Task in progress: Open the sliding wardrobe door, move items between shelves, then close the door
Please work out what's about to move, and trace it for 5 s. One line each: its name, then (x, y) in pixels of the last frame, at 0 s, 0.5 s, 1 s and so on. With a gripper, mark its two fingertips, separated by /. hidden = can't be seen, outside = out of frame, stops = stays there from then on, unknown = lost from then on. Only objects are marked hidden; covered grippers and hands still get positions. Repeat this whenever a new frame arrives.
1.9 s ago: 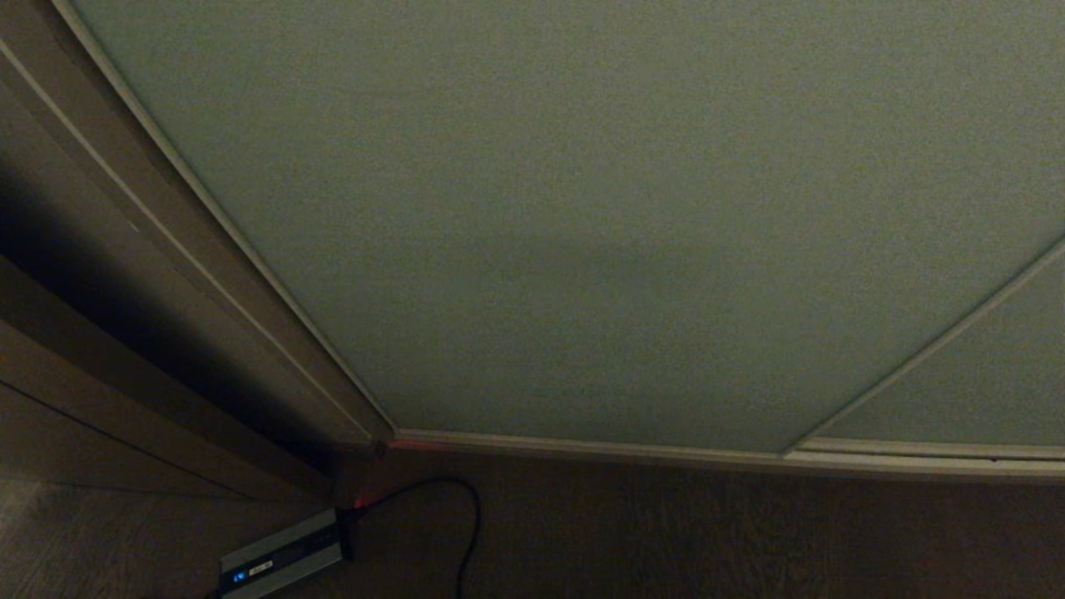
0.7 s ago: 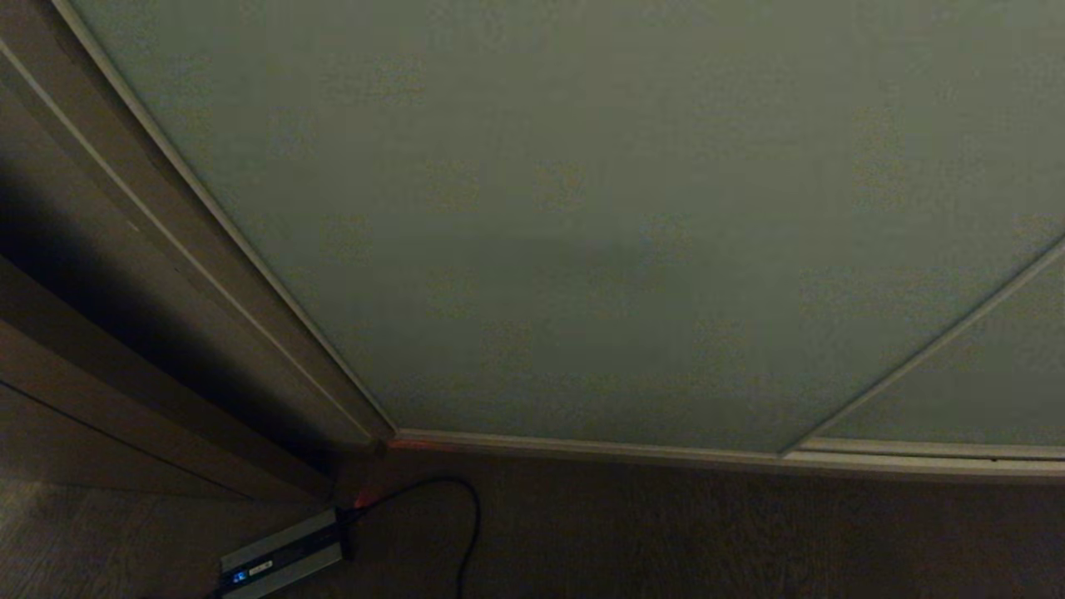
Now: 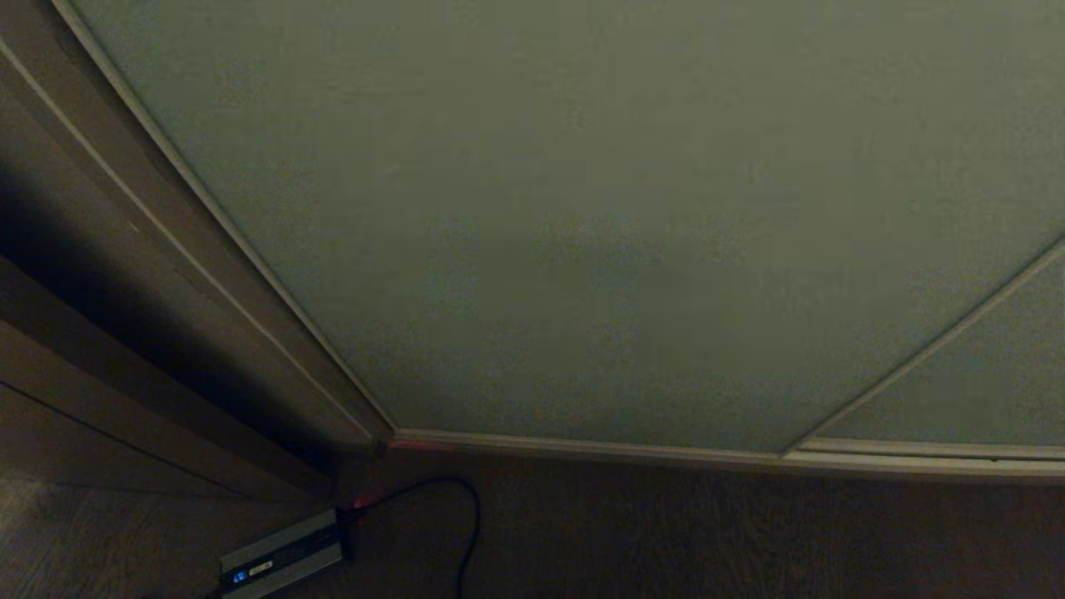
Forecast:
pale green sliding wardrobe door: (582, 203) (582, 203) (582, 203) (582, 203) (582, 203) (582, 203) (621, 206) (661, 210) (702, 213) (764, 223) (812, 231)
black robot gripper: outside outside outside outside outside outside outside outside (175, 0)/(133, 0) (296, 15)/(266, 11) (496, 68)/(487, 55)

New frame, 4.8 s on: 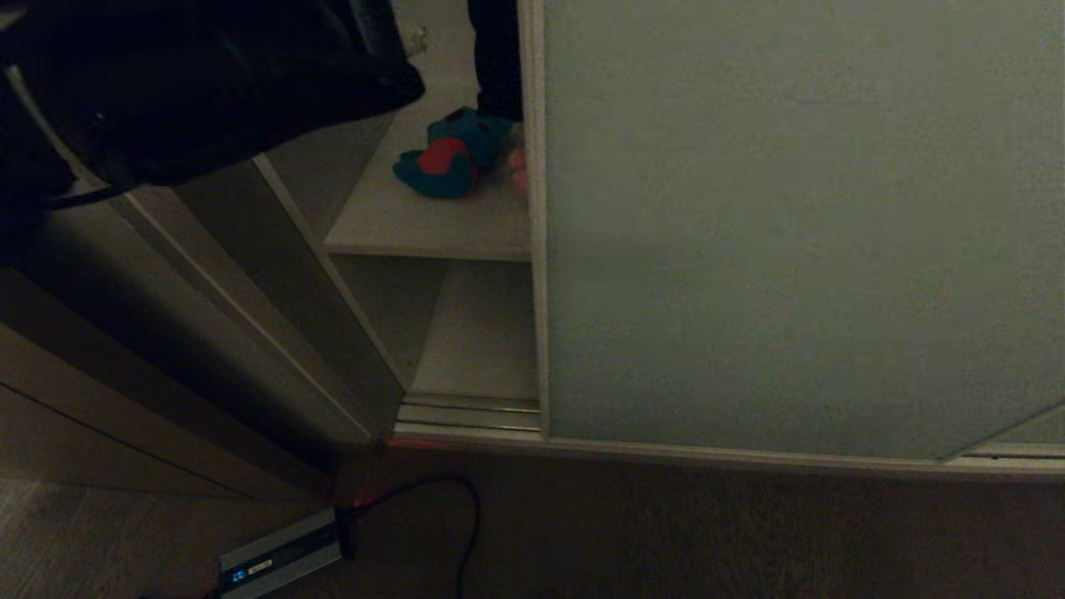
pale green sliding wardrobe door: (795, 228) (838, 236) (865, 250) (892, 265) (916, 283) (930, 309) (944, 332) (951, 344) (957, 354) stops
black robot gripper: (426, 43)/(421, 30) (601, 104)/(586, 92) (678, 114)/(662, 102) (747, 120)/(731, 109) (693, 162)/(677, 153) (295, 302)/(280, 305) outside outside outside outside (283, 126)/(275, 128)

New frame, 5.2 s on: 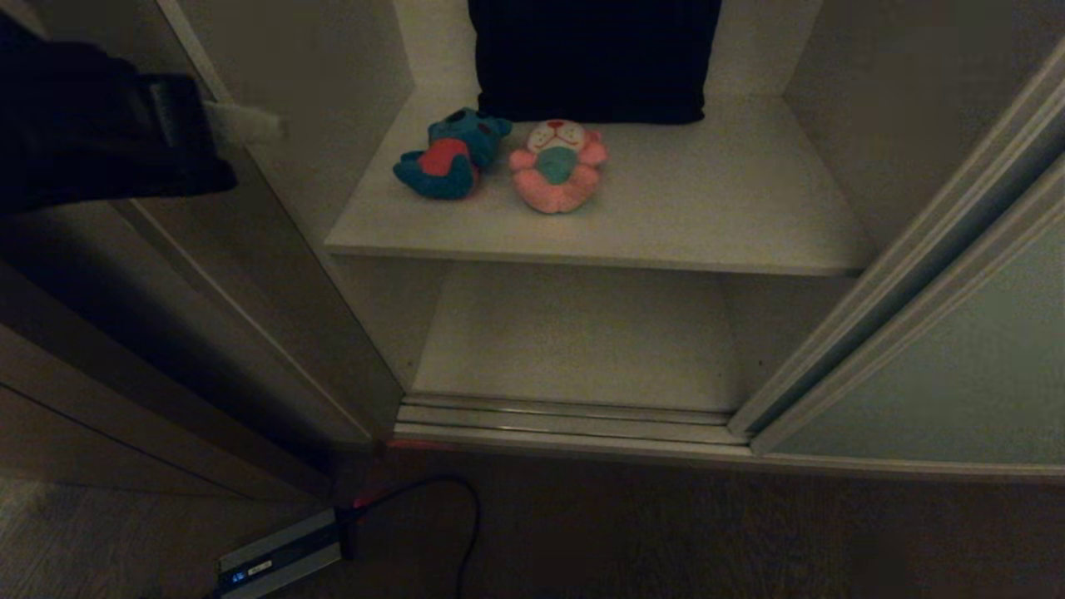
black robot gripper: (283, 126)/(275, 128) (389, 139)/(381, 142) (442, 151)/(431, 156) (458, 167)/(430, 168) (461, 179)/(414, 166) (457, 189)/(406, 163) (456, 163)/(419, 162) (455, 130)/(431, 164) (460, 127)/(439, 167) (472, 139)/(446, 170) (478, 143)/(453, 168)

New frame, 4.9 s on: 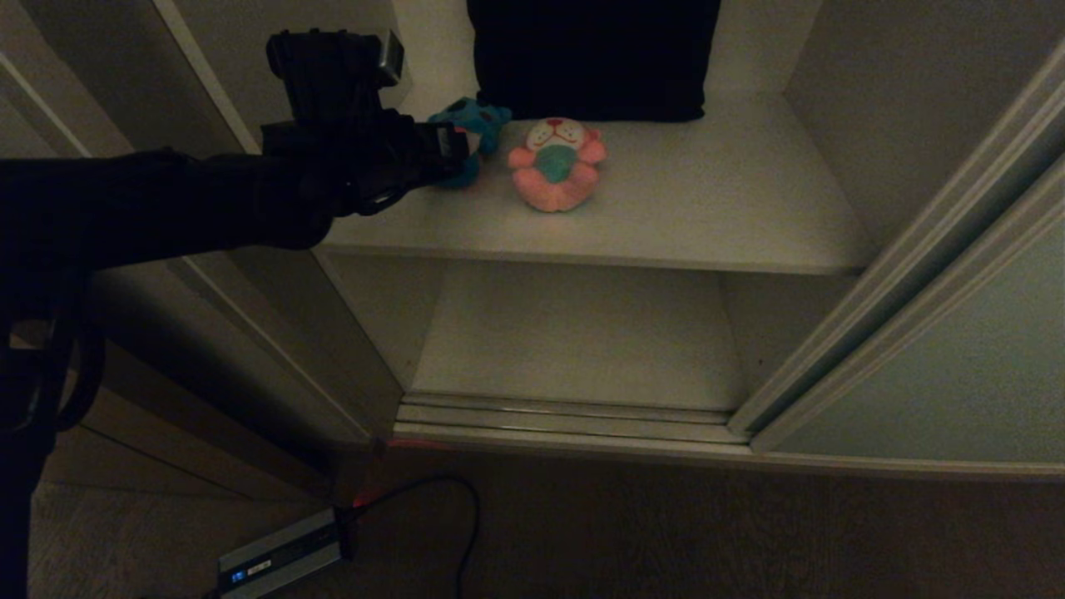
pale green sliding wardrobe door: (958, 356) (958, 356) (960, 379) (962, 404) (964, 423) stops
blue plush toy with red belly: (456, 143) (456, 143) (454, 152) (451, 162) (449, 170) (446, 170) (443, 169) (437, 163) (434, 160) (436, 97) (400, 72)
black robot gripper: (481, 140)/(453, 168) (470, 152)/(454, 170) (473, 157)/(455, 178) (478, 162)/(455, 188) (480, 167)/(453, 193) (476, 177)/(442, 189) (472, 186)/(431, 184) (465, 191)/(423, 183) (456, 191)/(423, 183) (464, 137)/(429, 136) (430, 123)/(398, 123)

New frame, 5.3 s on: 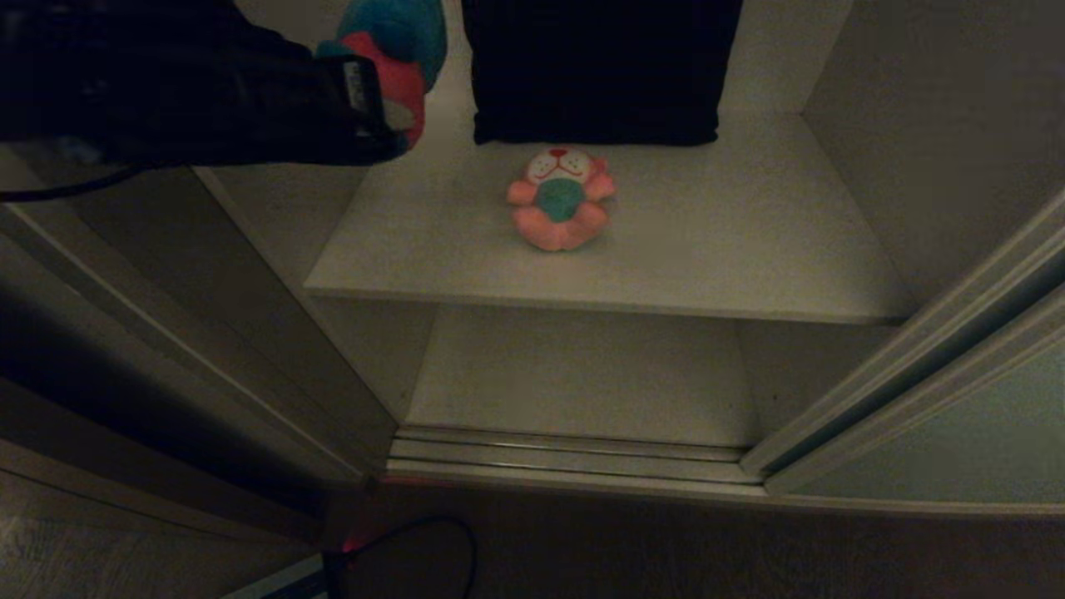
pale green sliding wardrobe door: (964, 426) (964, 426) (964, 426) (963, 418) (959, 377) (956, 336) (956, 329) (960, 339) (965, 338) (969, 331) (974, 325)
blue plush toy with red belly: (379, 60) (135, 211) (77, 403) (67, 566) stops
black robot gripper: (411, 116)/(379, 116) (156, 298)/(126, 283) (82, 467)/(46, 458) (58, 597)/(17, 597) stops

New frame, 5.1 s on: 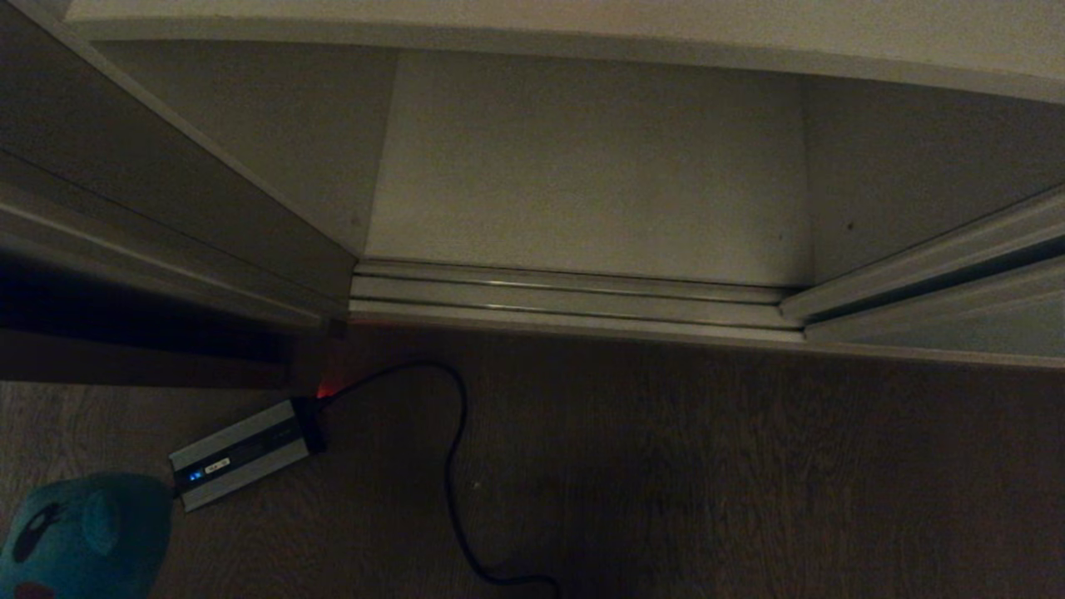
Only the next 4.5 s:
blue plush toy with red belly: (68, 571) (150, 500) (231, 430) (343, 326) (385, 243) (398, 218) (408, 211) (417, 203) (423, 194) (426, 188)
black robot gripper: (60, 597)/(18, 597) (148, 551)/(109, 535) (236, 502)/(200, 471) (352, 378)/(318, 358) (400, 296)/(362, 283) (415, 270)/(377, 259) (425, 258)/(387, 249) (435, 247)/(397, 239) (447, 236)/(397, 227) (454, 228)/(396, 220)

